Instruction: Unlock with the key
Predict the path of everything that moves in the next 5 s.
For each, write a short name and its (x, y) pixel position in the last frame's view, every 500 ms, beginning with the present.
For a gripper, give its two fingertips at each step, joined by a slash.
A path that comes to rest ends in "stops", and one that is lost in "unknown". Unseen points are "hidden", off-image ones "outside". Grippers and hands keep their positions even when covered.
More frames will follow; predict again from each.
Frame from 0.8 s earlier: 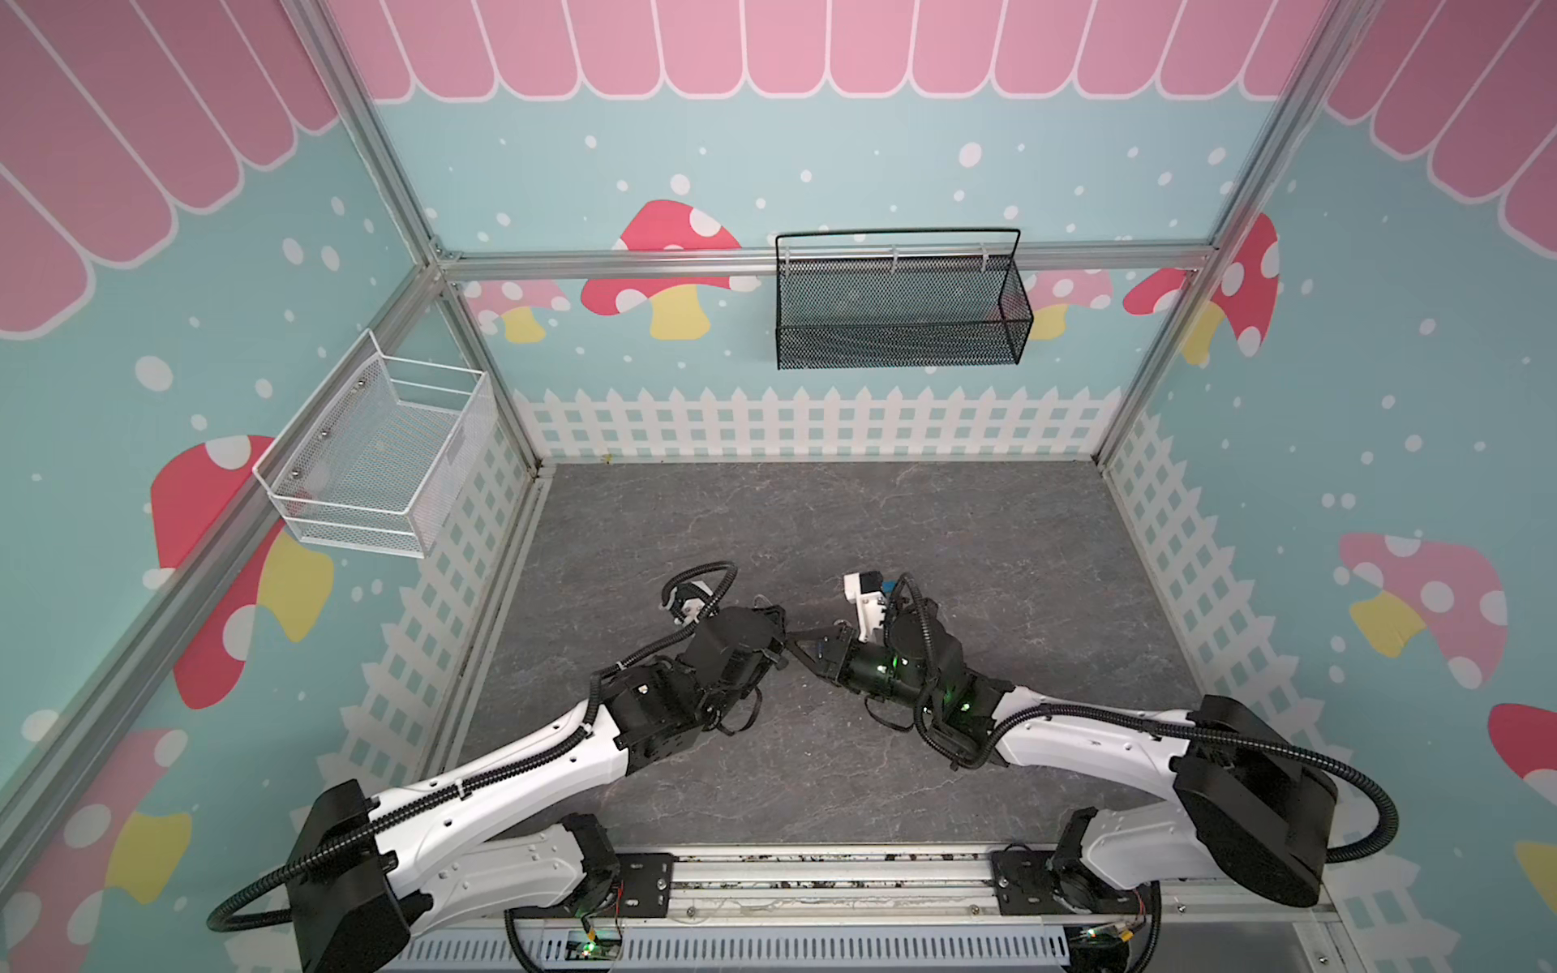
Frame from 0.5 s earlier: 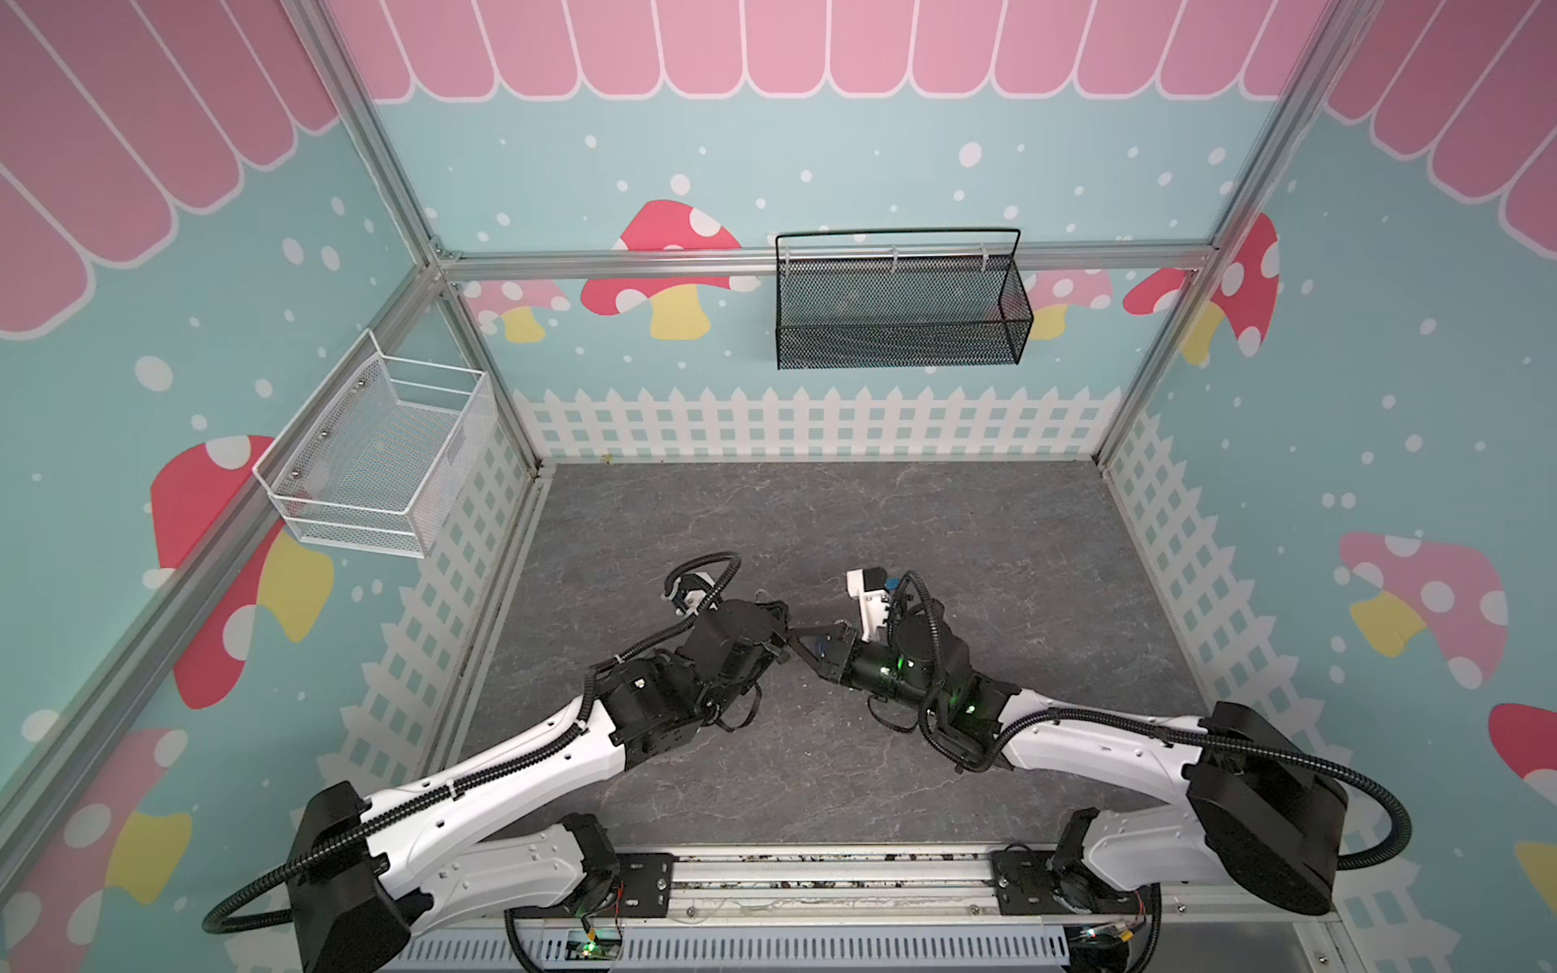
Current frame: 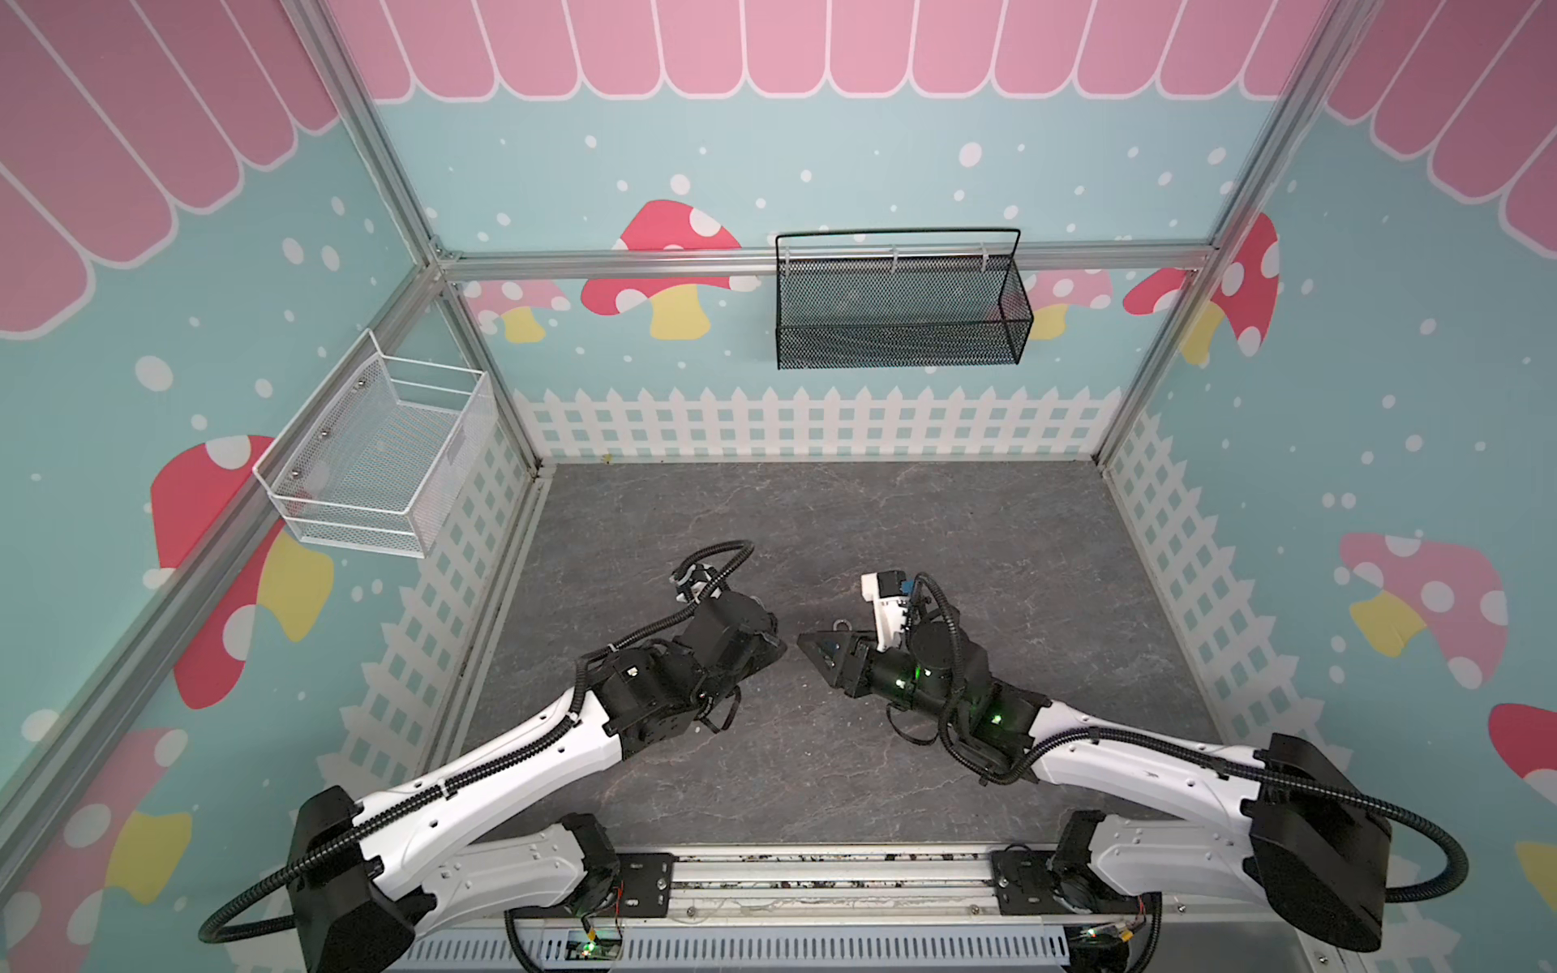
small black padlock: hidden (759, 625) (780, 625) (792, 625) (796, 625) (799, 625) (800, 625) hidden hidden hidden hidden
robot's left gripper: (758, 629)/(771, 622) (750, 636)/(765, 638) (766, 633)/(781, 640) (778, 633)/(792, 641) (780, 630)/(794, 638) (779, 636)/(794, 644) (779, 631)/(794, 640) (818, 621)/(833, 626) (879, 652)/(894, 654) (891, 651)/(906, 651) (893, 657)/(906, 657)
robot's right gripper: (800, 639)/(816, 638) (841, 628)/(868, 621) (813, 620)/(841, 599) (785, 610)/(814, 585) (783, 604)/(813, 578) (792, 601)/(823, 575) (804, 618)/(835, 593) (879, 604)/(919, 592) (963, 612)/(1008, 621) (980, 611)/(1021, 625) (979, 615)/(1020, 630)

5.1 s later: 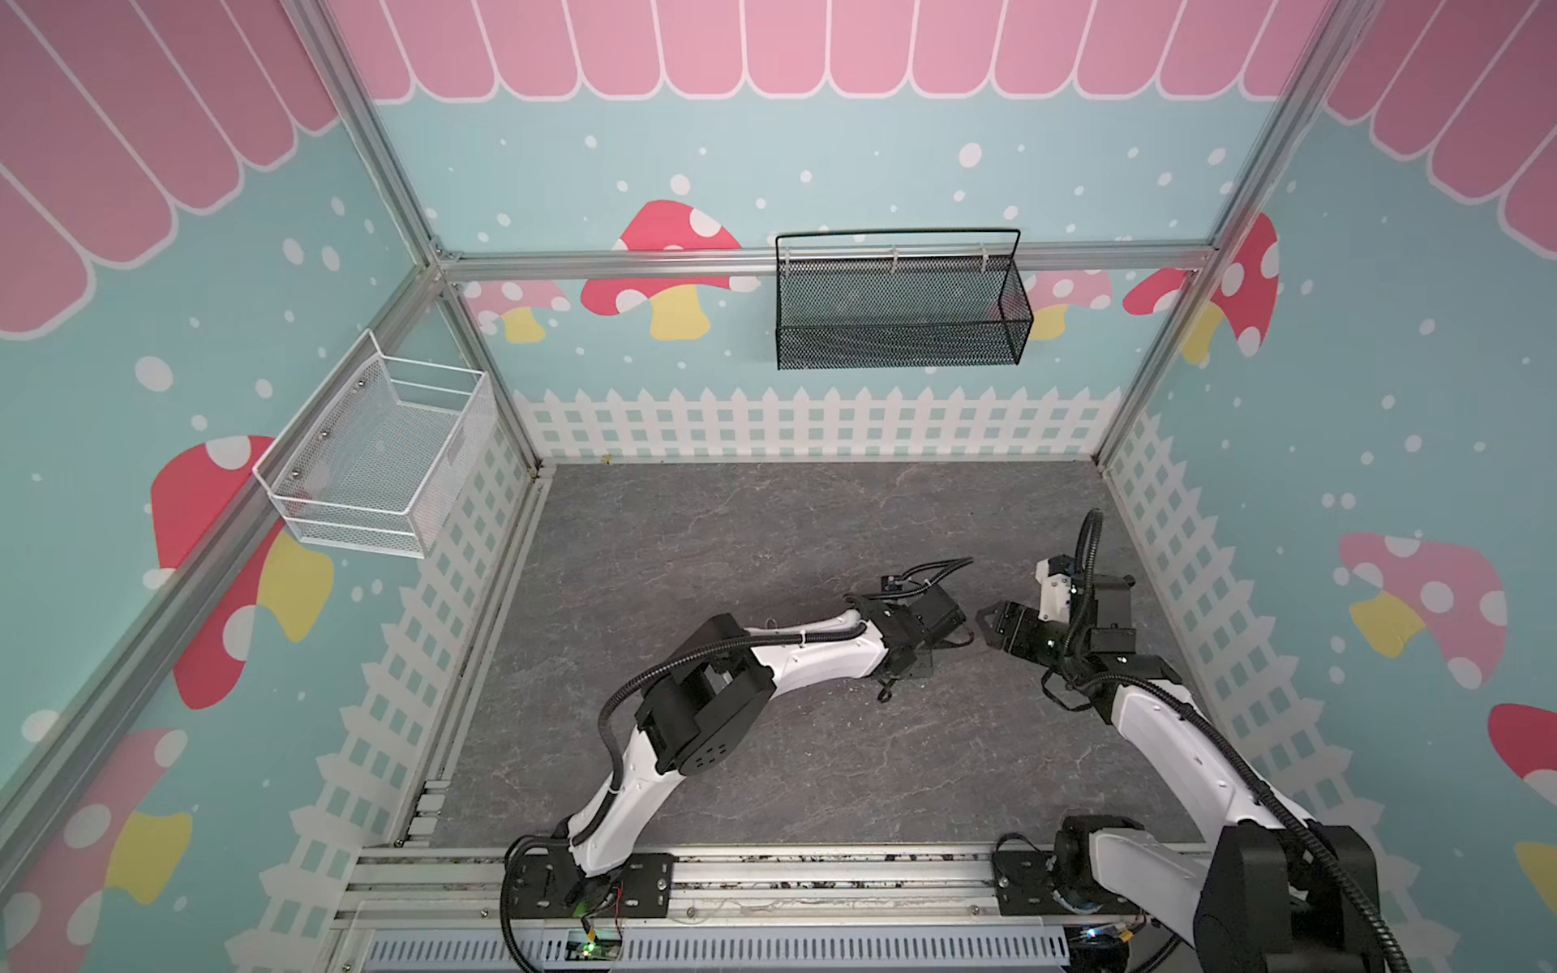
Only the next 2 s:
robot's left gripper: (892, 657)/(906, 657) (887, 654)/(913, 653) (816, 569)/(880, 558) (564, 606)/(625, 581) (594, 594)/(653, 585)
robot's right gripper: (979, 615)/(1019, 630) (978, 615)/(1017, 630) (1003, 595)/(1049, 615) (1048, 589)/(1108, 615) (1008, 597)/(1069, 598)

